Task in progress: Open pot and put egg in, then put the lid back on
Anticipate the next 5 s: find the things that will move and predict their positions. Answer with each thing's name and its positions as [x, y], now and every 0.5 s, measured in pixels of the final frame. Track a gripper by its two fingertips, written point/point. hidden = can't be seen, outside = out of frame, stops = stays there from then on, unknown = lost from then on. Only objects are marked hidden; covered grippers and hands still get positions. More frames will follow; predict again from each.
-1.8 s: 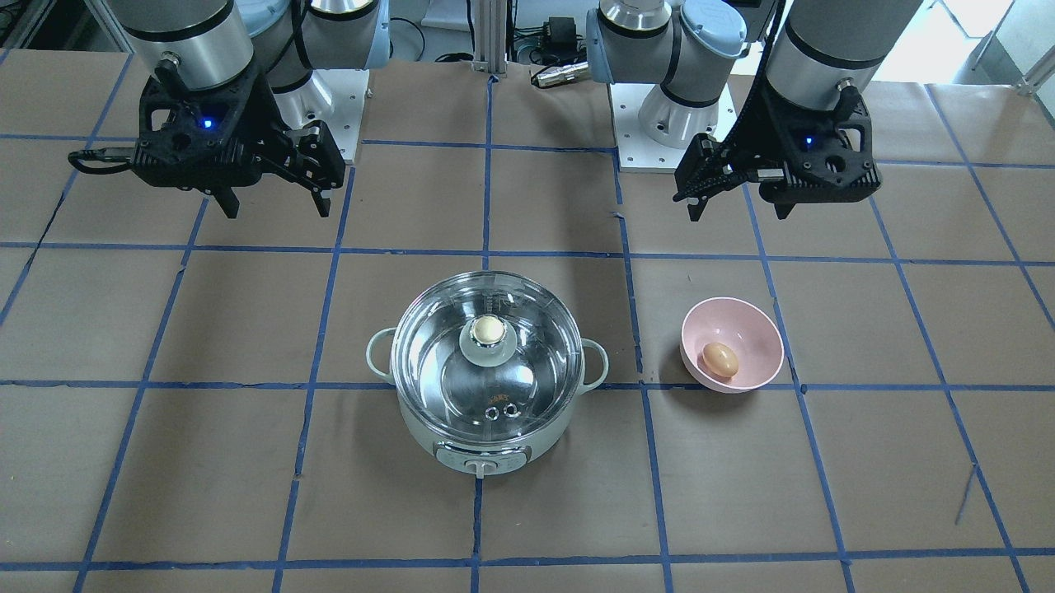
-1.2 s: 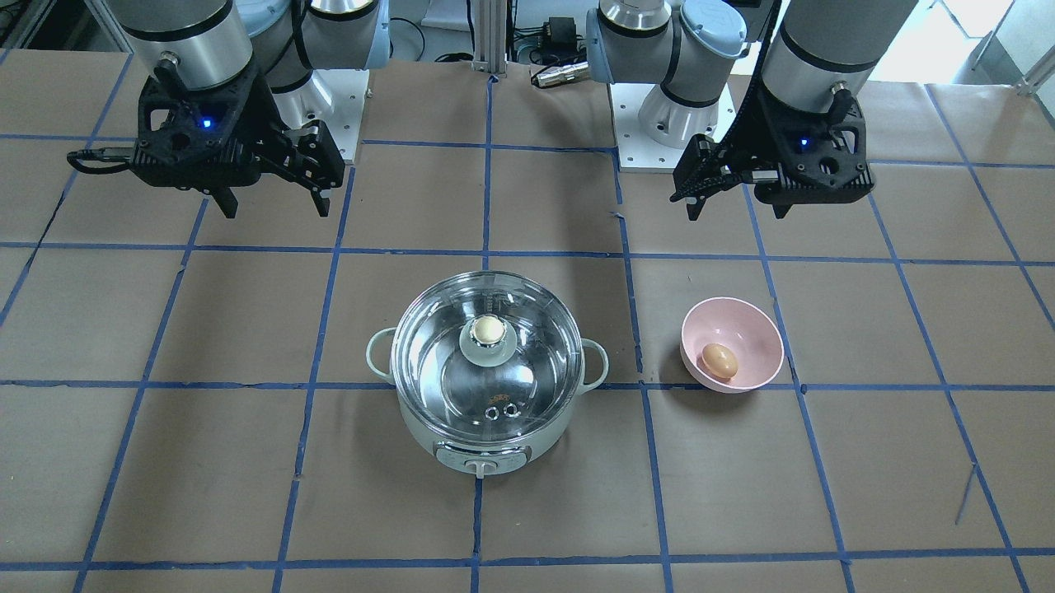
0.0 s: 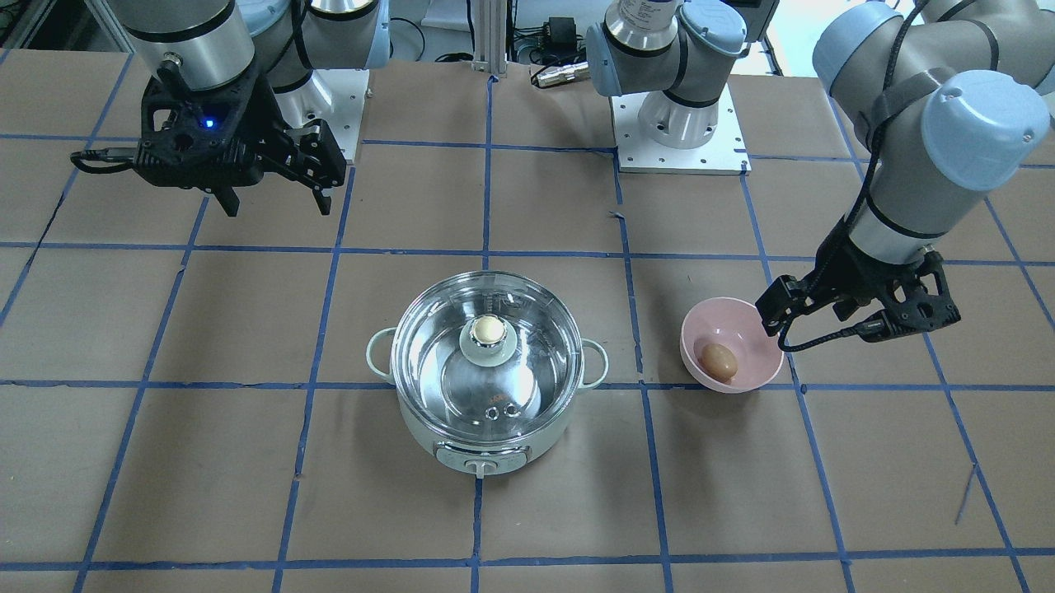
robot's left gripper: [834, 315]/[769, 329] [844, 332]/[779, 346] [822, 340]/[761, 355] [788, 338]/[735, 356] [764, 332]/[715, 352] [752, 333]/[705, 352] [753, 335]/[707, 354] [754, 340]/[709, 359] [752, 344]/[706, 362] stops

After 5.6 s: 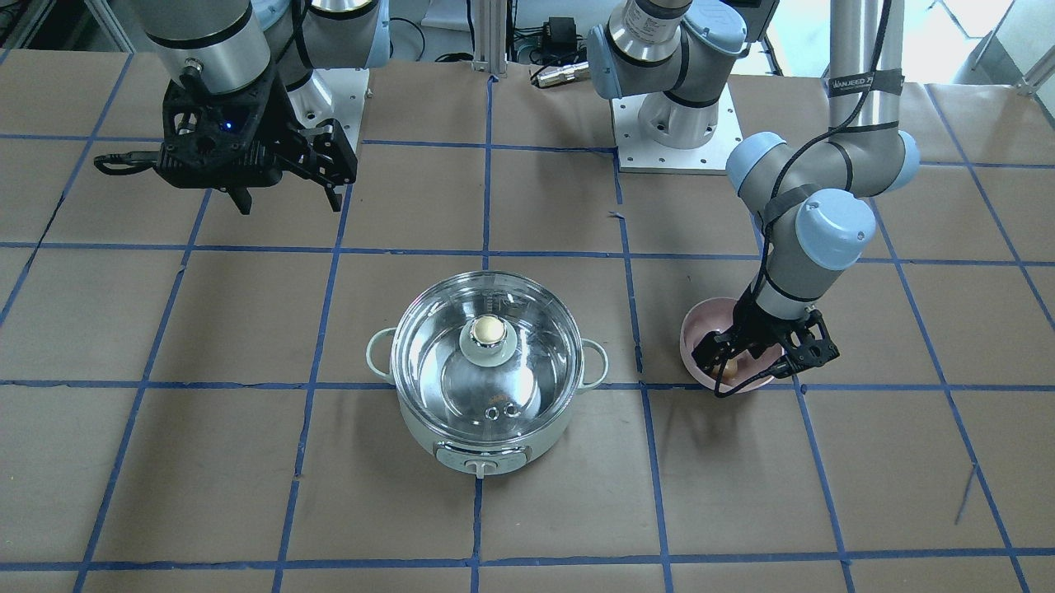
robot's left gripper: [750, 355]/[704, 371] [747, 357]/[704, 372] [738, 362]/[709, 372] [735, 363]/[711, 371] [736, 362]/[711, 371] [736, 362]/[710, 371] [735, 362]/[710, 370] [736, 363]/[712, 371] [738, 362]/[714, 370] [742, 355]/[717, 363] [747, 346]/[720, 353]

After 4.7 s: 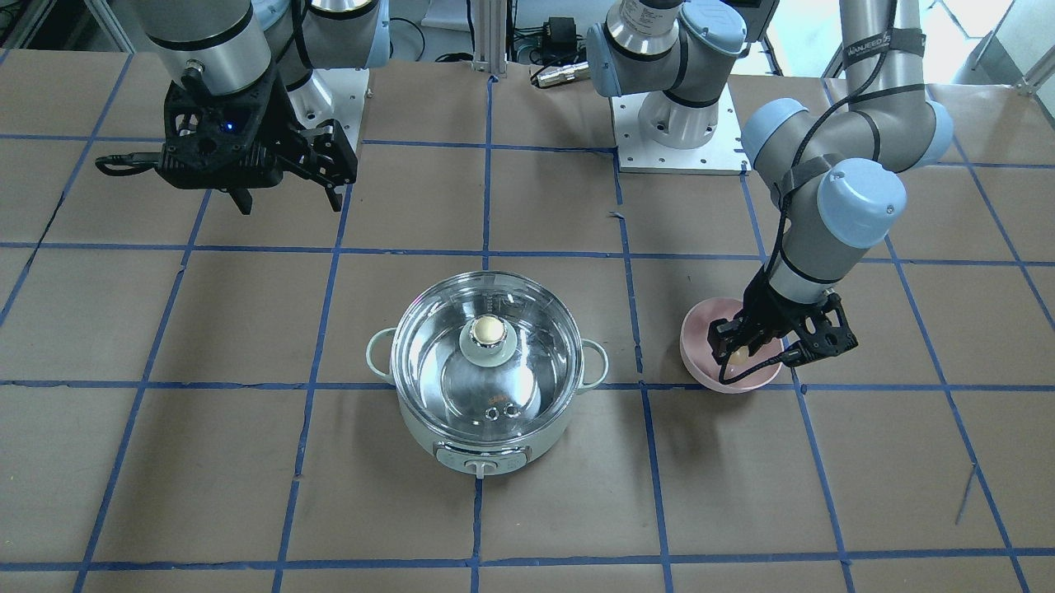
brown egg: [735, 351] [731, 346] [727, 341] [721, 337] [710, 335] [698, 333] [695, 333] [695, 333] [694, 333] [686, 334] [665, 340]
glass pot lid with knob: [488, 351] [488, 351] [488, 351] [488, 351] [488, 351] [488, 351] [488, 351] [489, 351] [489, 351] [434, 312] [344, 259]
robot's left gripper: [744, 352]/[718, 359] [748, 343]/[720, 350] [740, 339]/[711, 346] [715, 335]/[685, 339] [701, 335]/[671, 339] [704, 335]/[675, 340] [704, 335]/[675, 340] [704, 336]/[674, 340] [704, 336]/[674, 340] [701, 336]/[671, 340] [673, 347]/[643, 353]
robot's right gripper: [337, 208]/[254, 210] [337, 208]/[254, 210] [338, 208]/[254, 210] [360, 214]/[279, 216] [443, 249]/[366, 254] [506, 304]/[436, 311] [524, 334]/[459, 340] [515, 337]/[469, 341] [510, 337]/[473, 341] [477, 288]/[435, 292] [348, 224]/[302, 224]

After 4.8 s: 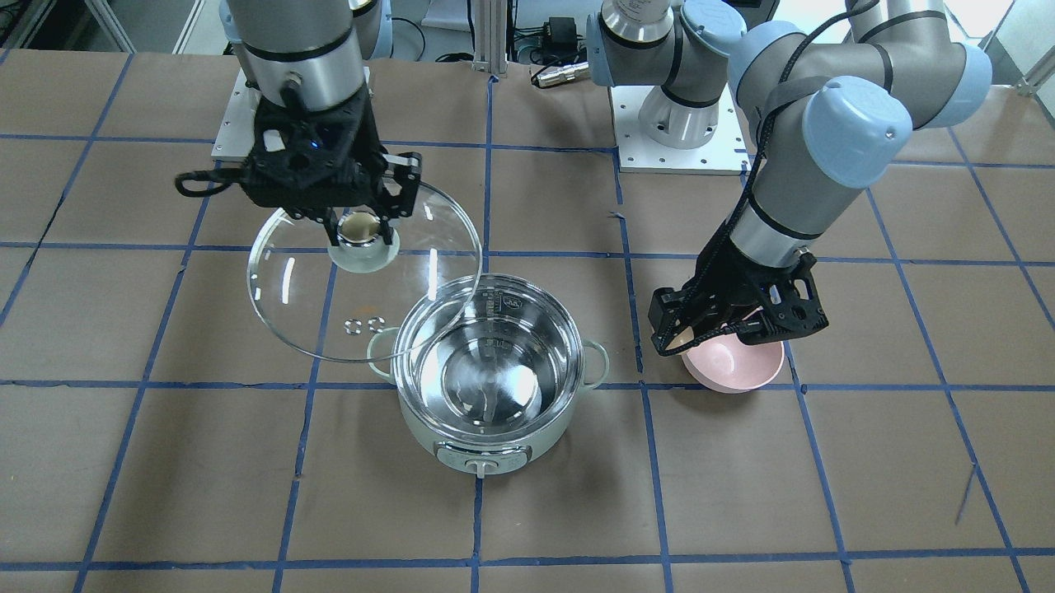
brown egg: [678, 336] [643, 348] [602, 361] [561, 374] [520, 387] [505, 397] [495, 406] [490, 415] [485, 423] stops
glass pot lid with knob: [364, 269] [309, 242] [301, 237] [299, 235] [297, 233] [297, 232] [298, 231] [299, 231] [300, 231] [304, 230] [316, 233]
robot's left gripper: [689, 340]/[659, 345] [636, 354]/[608, 363] [585, 372]/[557, 385] [551, 384]/[526, 401] [523, 384]/[501, 403] [506, 393]/[486, 412] [501, 404]/[481, 423] [501, 403]/[478, 425] [507, 389]/[476, 417] [550, 361]/[510, 397] [647, 321]/[599, 356]
robot's right gripper: [390, 243]/[344, 244] [321, 211]/[275, 212] [318, 209]/[272, 209] [318, 206]/[271, 207] [319, 205]/[272, 206] [319, 205]/[273, 206] [320, 205]/[273, 206] [320, 205]/[274, 205] [321, 205]/[275, 206] [323, 205]/[277, 205] [330, 202]/[284, 204]

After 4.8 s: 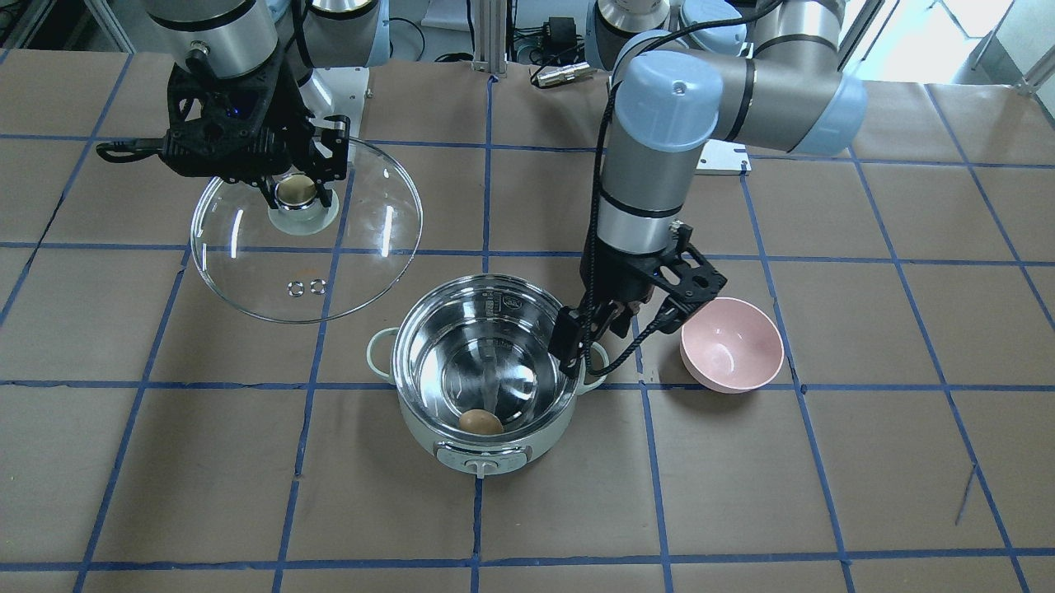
glass pot lid with knob: [307, 229] [333, 240] [359, 251] [385, 262] [467, 324] [480, 340] [483, 349] [490, 348] stops
robot's left gripper: [612, 339]/[567, 375] [703, 285]/[650, 313] [762, 202]/[694, 217] [787, 189]/[707, 186] [789, 201]/[707, 192] [802, 196]/[720, 193] stops
robot's right gripper: [328, 203]/[282, 204] [332, 200]/[286, 202] [333, 199]/[288, 200] [402, 231]/[358, 234] [497, 305]/[457, 307] [503, 320]/[464, 322] [504, 328]/[466, 330] [511, 327]/[473, 330] [512, 328]/[474, 332] stops

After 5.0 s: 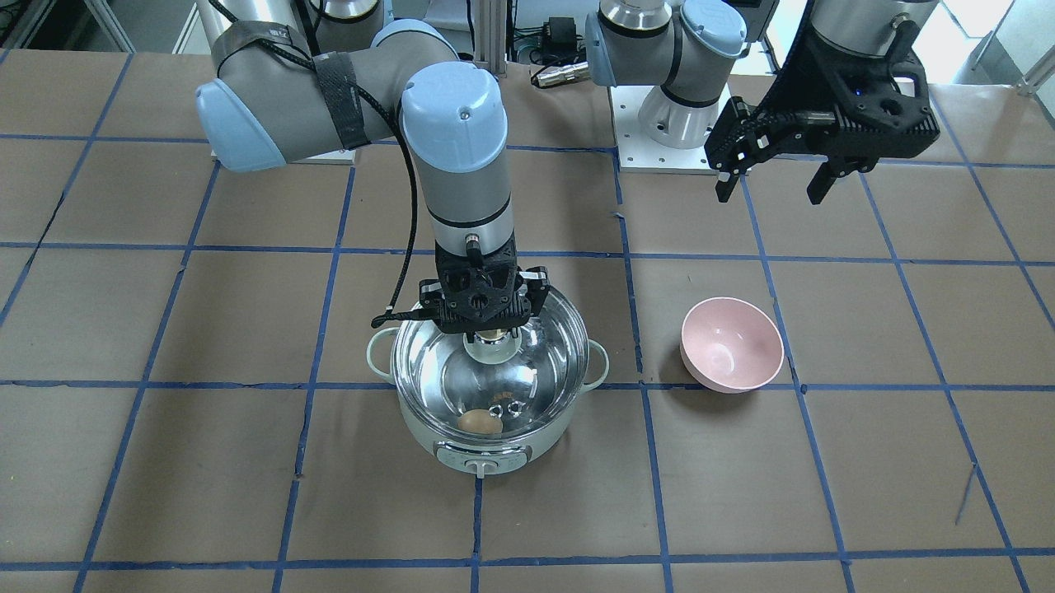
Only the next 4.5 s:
robot's right gripper: [513, 335]/[475, 339] [511, 335]/[473, 340] [507, 335]/[469, 340] [505, 336]/[467, 341] [502, 338]/[457, 343] [512, 333]/[439, 341] [502, 335]/[428, 342] [404, 258]/[319, 257] [348, 205]/[259, 202] [338, 204]/[249, 202]

